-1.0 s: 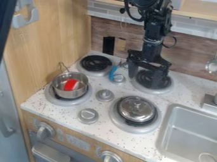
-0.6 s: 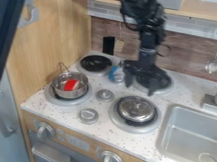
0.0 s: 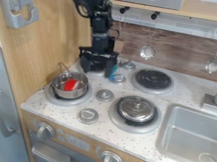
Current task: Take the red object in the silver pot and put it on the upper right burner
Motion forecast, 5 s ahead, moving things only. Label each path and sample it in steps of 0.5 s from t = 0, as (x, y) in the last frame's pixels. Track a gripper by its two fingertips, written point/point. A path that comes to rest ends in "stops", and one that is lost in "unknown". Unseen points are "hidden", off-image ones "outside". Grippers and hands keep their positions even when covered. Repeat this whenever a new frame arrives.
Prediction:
red and white toy sushi: (71, 85) (71, 85) (71, 85) (71, 85) (69, 80) (77, 68) (113, 57) (133, 76) (147, 80) (150, 79) (152, 78)
black robot gripper: (85, 72)/(107, 77) (73, 71)/(94, 75) (63, 76)/(84, 80) (58, 88)/(79, 89) (60, 84)/(77, 84) (69, 71)/(84, 72) (107, 62)/(119, 62) (128, 78)/(140, 82) (142, 82)/(155, 86) (143, 81)/(158, 86) (139, 79)/(160, 87)

